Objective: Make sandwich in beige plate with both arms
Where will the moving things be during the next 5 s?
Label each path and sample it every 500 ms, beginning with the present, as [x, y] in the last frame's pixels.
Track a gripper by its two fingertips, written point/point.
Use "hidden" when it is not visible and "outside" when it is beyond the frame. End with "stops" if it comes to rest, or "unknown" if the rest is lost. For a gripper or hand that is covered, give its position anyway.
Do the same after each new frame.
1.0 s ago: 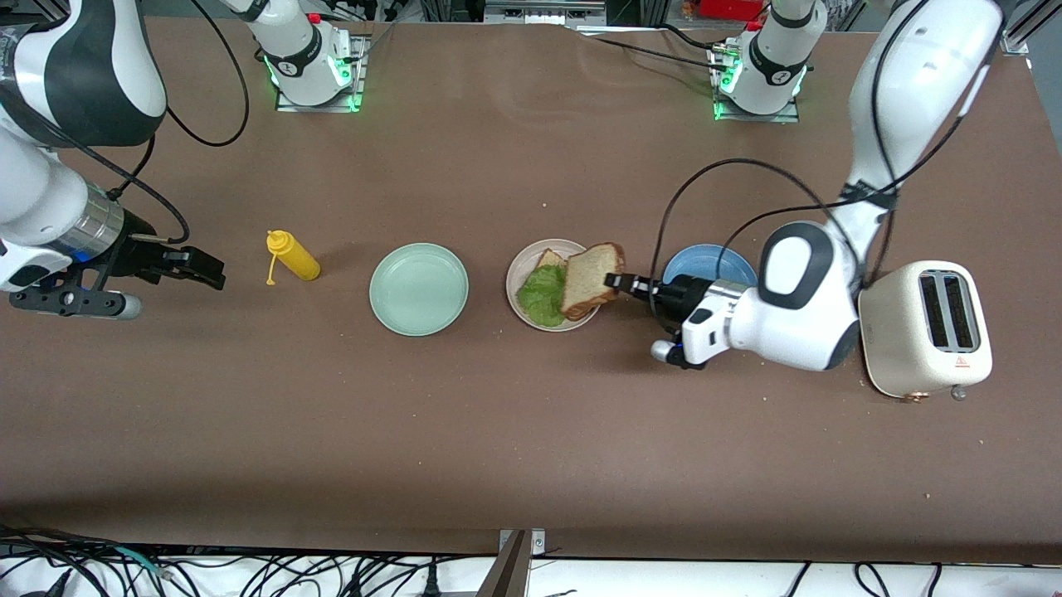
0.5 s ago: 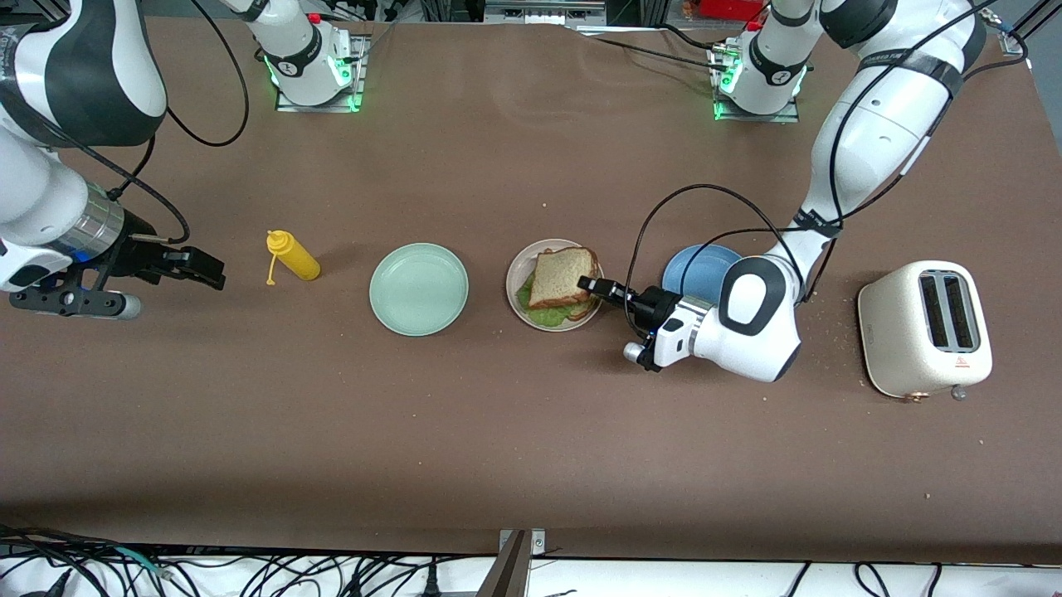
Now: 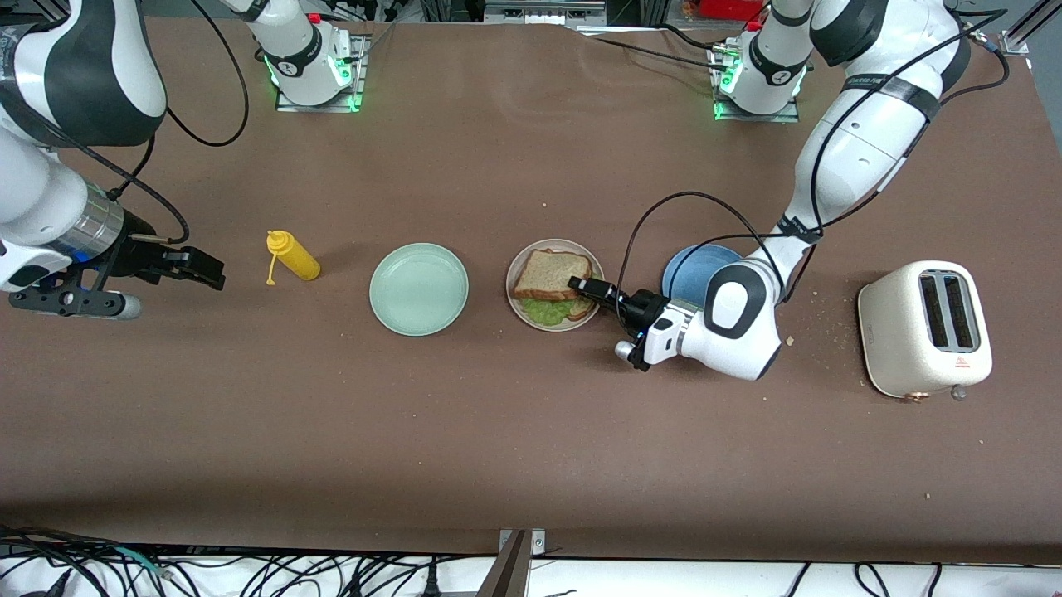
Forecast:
robot's left gripper: [571, 280]/[578, 287] [604, 298]/[621, 319] [682, 305]/[710, 334] [758, 287]/[807, 317] [851, 262]/[915, 283] [830, 232]/[894, 242] stops

